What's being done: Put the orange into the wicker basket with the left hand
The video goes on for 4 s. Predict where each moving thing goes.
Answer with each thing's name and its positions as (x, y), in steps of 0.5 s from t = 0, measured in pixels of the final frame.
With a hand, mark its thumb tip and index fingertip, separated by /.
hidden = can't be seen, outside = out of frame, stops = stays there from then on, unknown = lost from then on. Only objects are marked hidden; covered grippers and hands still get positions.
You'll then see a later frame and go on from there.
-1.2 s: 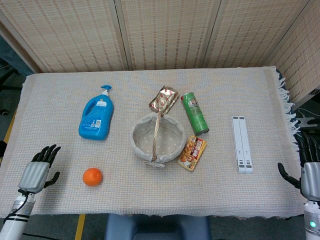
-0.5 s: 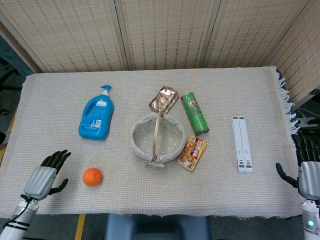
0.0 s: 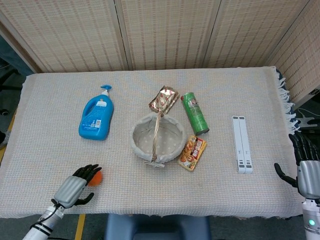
orange: (93, 177) hidden (93, 170) (99, 149) (127, 140) (145, 137) (158, 140) (168, 144) (170, 143)
left hand: (93, 194)/(102, 167) (107, 190)/(115, 166) (104, 174)/(107, 161) (109, 149)/(109, 143) (137, 140)/(137, 135) (146, 141)/(149, 124) (133, 143)/(140, 119) (91, 154)/(97, 130) (61, 168)/(64, 143)
right hand: (275, 164)/(290, 134) (275, 164)/(289, 135) (275, 164)/(288, 135) (274, 165)/(287, 136) (275, 165)/(288, 136) (274, 165)/(286, 136) (273, 165)/(285, 136) (272, 166)/(284, 136) (270, 166)/(282, 136)

